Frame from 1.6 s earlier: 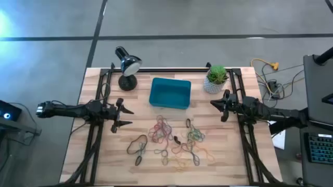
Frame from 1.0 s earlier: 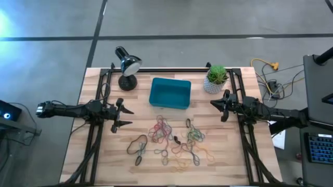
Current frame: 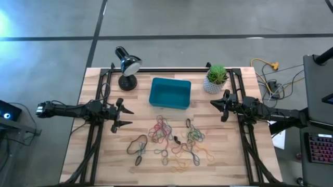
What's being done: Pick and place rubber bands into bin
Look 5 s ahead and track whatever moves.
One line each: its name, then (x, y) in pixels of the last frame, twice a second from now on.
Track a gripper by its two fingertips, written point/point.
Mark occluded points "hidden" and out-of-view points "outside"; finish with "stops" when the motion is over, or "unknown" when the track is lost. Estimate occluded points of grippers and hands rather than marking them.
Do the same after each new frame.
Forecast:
robot's left gripper: (135, 115)/(133, 123) (135, 115)/(133, 123) (135, 115)/(134, 123) (129, 105)/(126, 113) (110, 102)/(106, 111) (109, 100)/(107, 111) (114, 103)/(108, 111) (128, 95)/(127, 101) (141, 107)/(141, 111) (144, 122)/(143, 126) (140, 132)/(140, 138)
robot's right gripper: (209, 102)/(209, 102) (209, 102)/(209, 102) (212, 96)/(212, 96) (215, 94)/(215, 94) (214, 101)/(214, 101) (211, 98)/(211, 97) (198, 83)/(198, 83) (191, 94)/(191, 94) (200, 113)/(200, 110) (194, 124)/(194, 120) (193, 124)/(193, 120)

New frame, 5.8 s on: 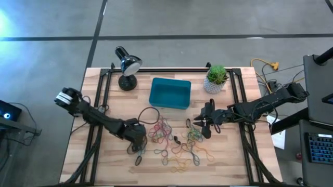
large black rubber band: (137, 144) (137, 145) (142, 136) (149, 110) (163, 119) (172, 102) (171, 101) (171, 99) (173, 100) (175, 98) (177, 98)
grey rubber band: (142, 149) (142, 149) (139, 142) (135, 123) (145, 122) stops
robot's left gripper: (142, 134)/(143, 141) (143, 136)/(144, 138) (148, 132)/(148, 132) (153, 104)/(153, 104) (167, 111)/(167, 111) (173, 93)/(173, 93) (172, 84)/(172, 84) (171, 90)/(172, 91) (165, 89)/(168, 92) (169, 99)/(171, 102) (158, 103)/(159, 107)

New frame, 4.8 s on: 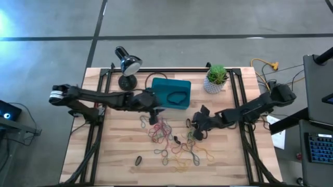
small black rubber band: (188, 123) (188, 123) (188, 124) (186, 124) (183, 123) (181, 109) (179, 101) (176, 98) stops
robot's left gripper: (163, 104)/(164, 109) (151, 101)/(153, 105) (150, 101)/(152, 105) (151, 102)/(152, 106) (151, 102)/(153, 105) (151, 102)/(153, 105) (152, 101)/(154, 105) (151, 104)/(153, 108) (142, 118)/(143, 122) (139, 117)/(140, 120) (139, 115)/(141, 118)
robot's right gripper: (190, 124)/(190, 123) (189, 121)/(190, 119) (189, 122)/(190, 121) (186, 125)/(187, 124) (182, 123)/(182, 123) (182, 102)/(182, 102) (178, 96)/(178, 95) (175, 97)/(177, 94) (175, 112)/(176, 108) (182, 121)/(182, 117) (185, 125)/(185, 122)

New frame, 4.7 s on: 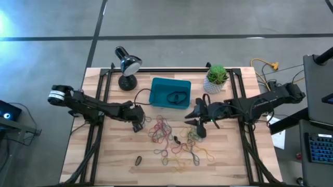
grey rubber band: (145, 122) (145, 122) (146, 122) (147, 121) (149, 120) (151, 116) (155, 107) (163, 101) (168, 97) (170, 97) (172, 98)
robot's left gripper: (139, 115)/(141, 118) (140, 116)/(142, 119) (142, 117)/(144, 120) (143, 118)/(144, 121) (144, 118)/(144, 118) (151, 112)/(151, 112) (158, 102)/(158, 102) (167, 89)/(167, 89) (169, 81)/(169, 81) (167, 81)/(167, 81) (167, 82)/(169, 85)

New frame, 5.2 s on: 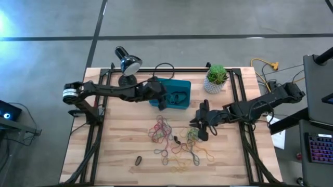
small black rubber band: (138, 161) (138, 161) (138, 161) (138, 161) (138, 161) (142, 153) (154, 122) (164, 96) (172, 98) stops
robot's left gripper: (168, 91)/(169, 94) (153, 120)/(153, 124) (138, 143)/(137, 146) (141, 153)/(140, 157) (141, 156)/(139, 160) (144, 152)/(144, 152) (156, 112)/(156, 112) (165, 92)/(165, 92) (174, 92)/(175, 94) (170, 93)/(172, 97) (164, 104)/(165, 109)
robot's right gripper: (189, 125)/(189, 123) (186, 138)/(185, 136) (185, 137)/(185, 134) (187, 133)/(187, 131) (188, 133)/(187, 131) (188, 133)/(187, 131) (189, 133)/(189, 131) (189, 132)/(189, 131) (188, 131)/(188, 130) (187, 131)/(187, 130) (179, 137)/(179, 136)

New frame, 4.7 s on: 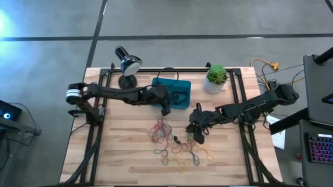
twisted black rubber band: (177, 140) (177, 140) hidden hidden hidden hidden hidden (174, 98) stops
robot's left gripper: (172, 96)/(173, 101) (158, 104)/(159, 109) (152, 104)/(152, 109) (152, 104)/(152, 109) (152, 104)/(152, 109) (152, 104)/(152, 109) (156, 104)/(156, 109) (159, 107)/(160, 111) (159, 109)/(160, 112) (158, 117)/(158, 121) (160, 120)/(160, 124)
robot's right gripper: (185, 131)/(185, 130) (175, 141)/(176, 139) (172, 141)/(174, 136) (175, 142)/(177, 136) (176, 142)/(179, 136) (176, 138)/(176, 138) (178, 115)/(178, 115) (181, 97)/(181, 97) (176, 98)/(178, 94) (176, 105)/(177, 99) (186, 114)/(187, 109)

